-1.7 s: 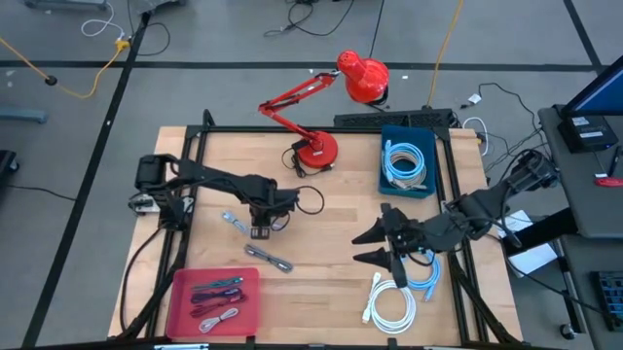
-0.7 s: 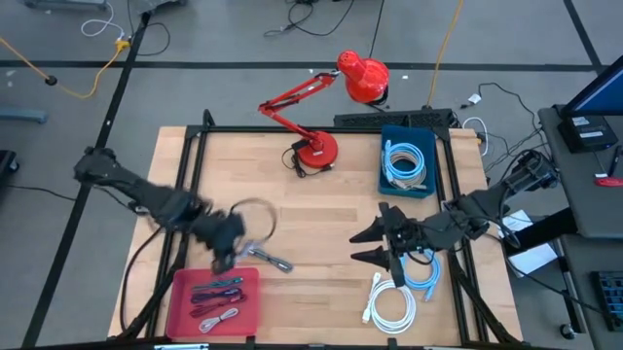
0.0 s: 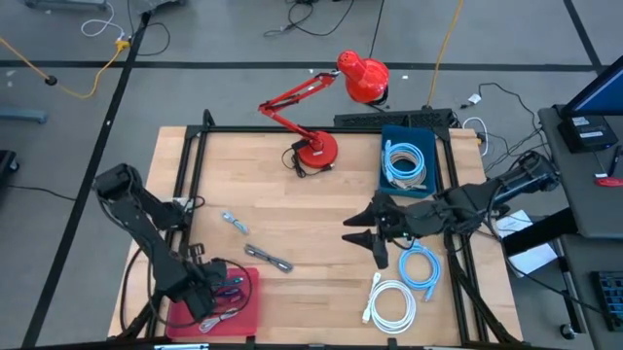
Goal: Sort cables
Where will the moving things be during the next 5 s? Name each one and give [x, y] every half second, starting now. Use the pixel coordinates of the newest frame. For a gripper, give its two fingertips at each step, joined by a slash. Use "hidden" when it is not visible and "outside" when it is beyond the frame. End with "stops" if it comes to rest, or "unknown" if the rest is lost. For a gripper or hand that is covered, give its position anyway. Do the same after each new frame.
grey cable bundle: [269, 258] [269, 258] [269, 258] [269, 258] [269, 258] [266, 259] [265, 258] [296, 232] [338, 191] [344, 184] [347, 182]
robot's left gripper: [202, 275]/[202, 275] [205, 268]/[209, 275] [230, 261]/[234, 266] [247, 260]/[249, 265] [250, 264]/[251, 268] [250, 264]/[251, 268] [250, 261]/[251, 266] [242, 231]/[247, 235] [293, 181]/[297, 183] [333, 183]/[331, 189] [348, 184]/[343, 192]
robot's right gripper: [343, 237]/[344, 225] [321, 259]/[323, 247] [292, 252]/[296, 241] [288, 270]/[291, 260] [285, 268]/[287, 255] [298, 284]/[300, 273] [306, 273]/[306, 272] [322, 253]/[323, 252] [355, 222]/[356, 221] stops

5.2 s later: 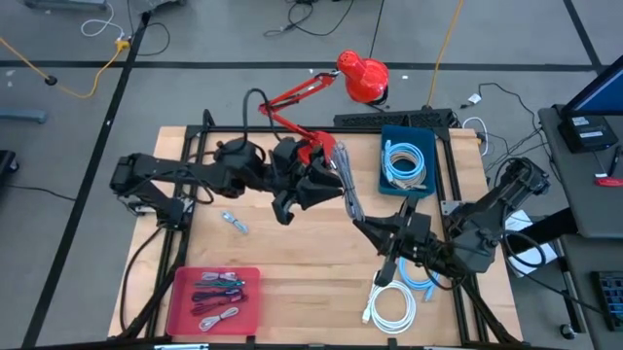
grey cable bundle: [348, 182] [346, 180] [335, 181] [301, 202] [245, 242] [222, 294] [220, 303] [221, 307] stops
robot's left gripper: [347, 183]/[342, 191] [345, 182]/[339, 190] [348, 181]/[344, 187] [339, 190]/[338, 191] [240, 242]/[240, 244] [224, 295]/[224, 296] [220, 306]/[220, 308] [217, 304]/[218, 312] [248, 290]/[250, 295] [230, 231]/[235, 234] [250, 226]/[255, 228]
robot's right gripper: [355, 218]/[355, 218] [353, 214]/[353, 213] [344, 217]/[344, 216] [344, 228]/[346, 220] [370, 240]/[373, 217] [370, 239]/[373, 219] [369, 238]/[372, 218] [368, 237]/[372, 217] [368, 234]/[371, 215] [365, 232]/[371, 214] [381, 203]/[393, 193]

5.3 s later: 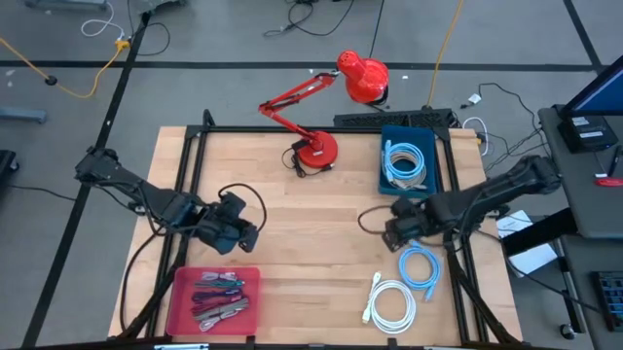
coiled blue cable: [420, 268] [418, 269] [417, 269] [390, 257] [372, 246] [376, 250] [378, 257] [382, 255] [386, 258] [376, 253] [369, 249]
robot's left gripper: [253, 224]/[257, 227] [253, 224]/[257, 227] [255, 223]/[260, 227] [260, 223]/[264, 226] [270, 208]/[274, 211] [334, 197]/[332, 201] [365, 230]/[359, 234] [373, 235]/[366, 238] [364, 212]/[343, 215] [366, 238]/[345, 241] [357, 248]/[354, 248]
robot's right gripper: [399, 233]/[410, 226] [401, 265]/[412, 261] [397, 267]/[408, 263] [395, 264]/[396, 264] [373, 246]/[373, 246] [397, 256]/[396, 256] [404, 268]/[403, 268] [408, 263]/[408, 263] [422, 275]/[421, 274] [403, 269]/[402, 269] [387, 259]/[386, 259]

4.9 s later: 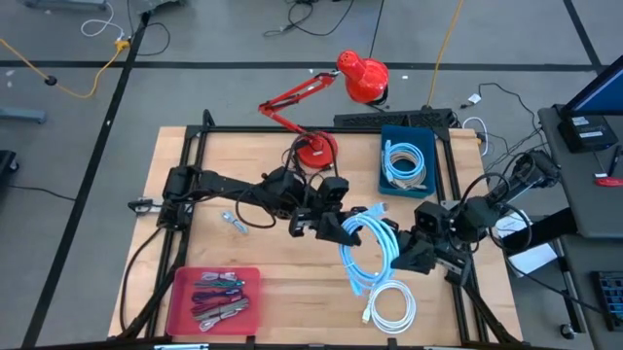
coiled blue cable: [369, 248] [370, 254] [358, 242] [346, 231] [355, 210] [378, 183] [400, 156] [401, 159] [402, 162] stops
robot's left gripper: [359, 246]/[353, 246] [357, 252]/[355, 252] [334, 227]/[334, 228] [337, 226]/[337, 227] [332, 228]/[333, 229] [319, 226]/[320, 235] [316, 233]/[317, 242] [310, 245]/[312, 254] stops
robot's right gripper: [390, 263]/[390, 262] [386, 258]/[376, 250] [374, 248]/[363, 233] [349, 240]/[348, 232] [351, 218]/[351, 216] [383, 174]/[385, 173] [408, 159]/[410, 159] [409, 168]/[412, 168] [409, 174]/[420, 177] [406, 165]/[418, 169] [415, 174]/[427, 177]

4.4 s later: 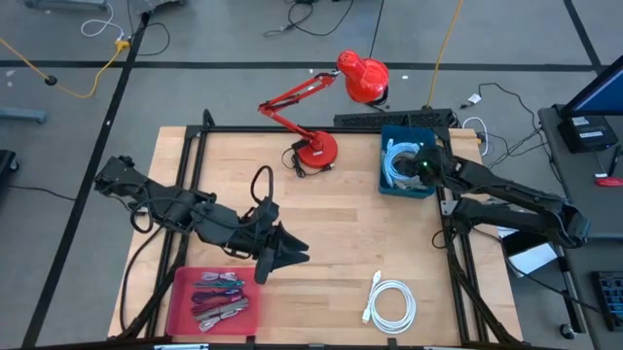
small light blue cable bundle: hidden hidden hidden hidden hidden [235, 223] hidden hidden hidden [250, 238] [251, 240]
robot's left gripper: [309, 248]/[310, 257] [309, 248]/[310, 257] [309, 247]/[310, 257] [311, 245]/[311, 256] [314, 236]/[315, 246] [232, 202]/[242, 207] [236, 215]/[240, 224] [229, 221]/[228, 231] [226, 220]/[225, 228] [242, 236]/[242, 236] [251, 233]/[251, 234]
robot's right gripper: [405, 167]/[417, 170] [418, 174]/[430, 177] [384, 161]/[387, 162] [454, 169]/[433, 160] [398, 224]/[382, 207] [351, 248]/[349, 235] stops

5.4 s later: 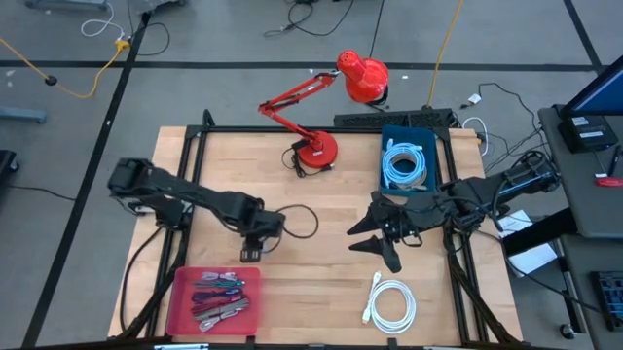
small light blue cable bundle: hidden [247, 239] [245, 227] [235, 276] hidden hidden [218, 298] stops
coiled white cable: [390, 304] [390, 304] [390, 304] [390, 304] [390, 304] [390, 304] [390, 304] [390, 304] [390, 304] [388, 296] [385, 285]
robot's left gripper: [257, 233]/[257, 245] [253, 239]/[250, 251] [247, 227]/[247, 228] [249, 262]/[250, 263] [218, 302]/[218, 303] [213, 295]/[215, 303] [242, 271]/[250, 277] [273, 251]/[278, 258] [272, 252]/[276, 261] [270, 257]/[274, 266] [268, 260]/[272, 269]
robot's right gripper: [350, 247]/[348, 234] [349, 244]/[348, 232] [349, 245]/[348, 232] [351, 245]/[350, 232] [351, 245]/[350, 232] [351, 245]/[350, 232] [350, 252]/[347, 240] [380, 296]/[369, 279] [382, 340]/[381, 327] [392, 337]/[392, 324] [384, 331]/[385, 319]

